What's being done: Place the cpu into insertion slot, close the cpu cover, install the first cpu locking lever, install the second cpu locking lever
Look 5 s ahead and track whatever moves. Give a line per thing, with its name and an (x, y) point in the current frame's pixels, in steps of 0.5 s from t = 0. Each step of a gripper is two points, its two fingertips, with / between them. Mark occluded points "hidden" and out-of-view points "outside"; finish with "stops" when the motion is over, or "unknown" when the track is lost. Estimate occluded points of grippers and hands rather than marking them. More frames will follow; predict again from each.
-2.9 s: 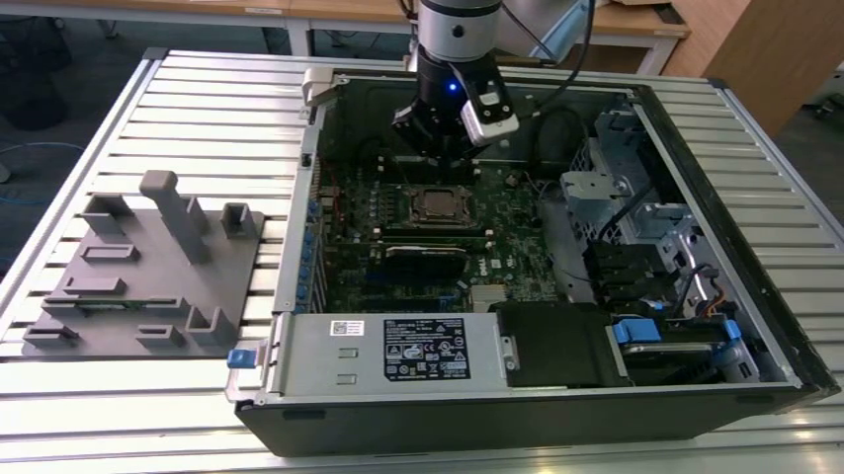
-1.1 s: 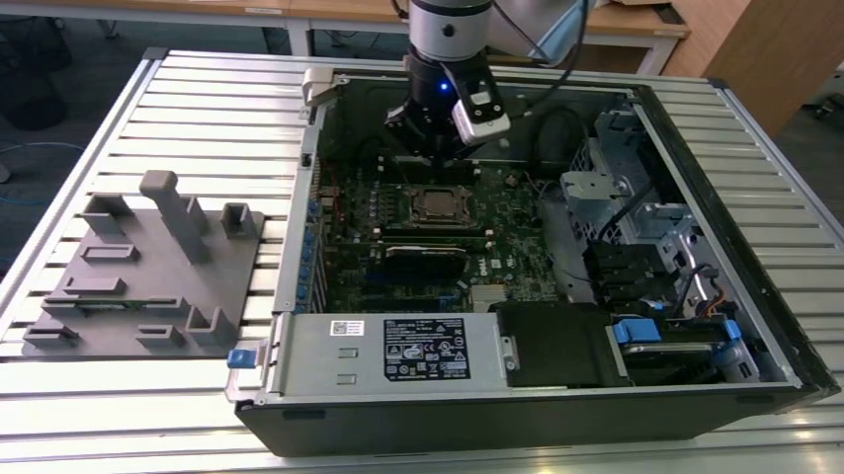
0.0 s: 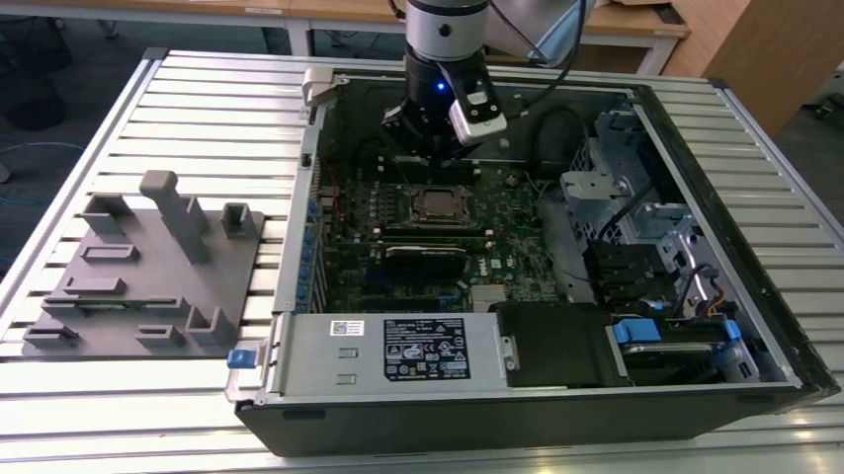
gripper: (435, 180)/(435, 180) (434, 180)/(434, 180) (430, 180)/(430, 180) (428, 180)/(427, 180) (426, 180)/(425, 180) (418, 180)/(418, 180) (410, 180)/(410, 180) (404, 180)/(403, 180) stops

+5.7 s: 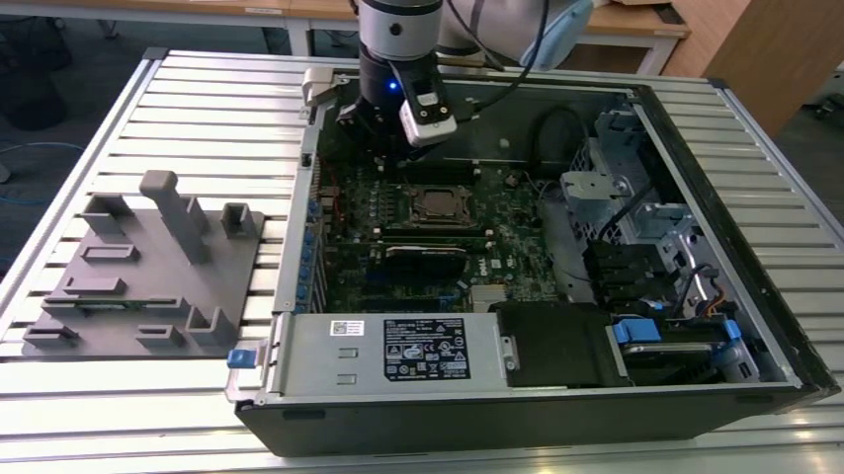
gripper: (393, 181)/(393, 181) (392, 179)/(392, 179) (391, 174)/(391, 174) (386, 173)/(386, 173) (384, 165)/(384, 165) (383, 158)/(383, 158) stops

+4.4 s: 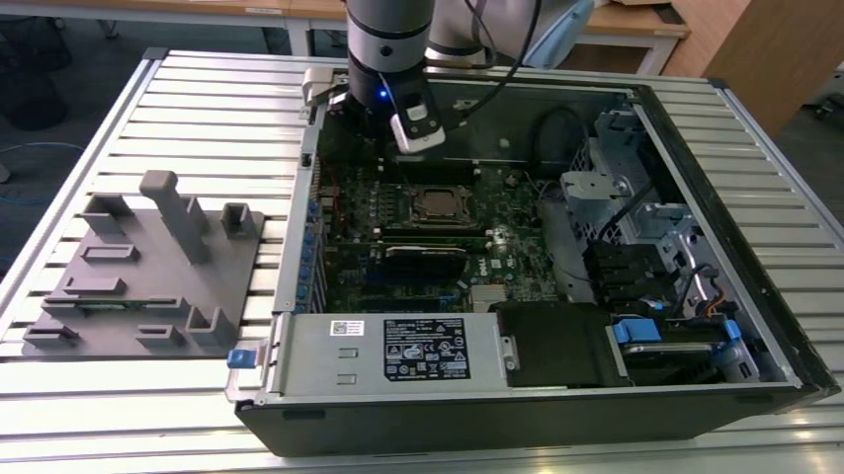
metal cpu locking lever: (401, 167) (404, 166) (407, 165) (415, 168) (423, 171) (431, 174) stops
gripper: (382, 155)/(382, 155) (382, 155)/(382, 155) (388, 156)/(388, 156) (400, 156)/(400, 156) (415, 156)/(414, 156) (420, 156)/(419, 156) (420, 157)/(420, 157) (422, 159)/(422, 159) (425, 162)/(424, 162) stops

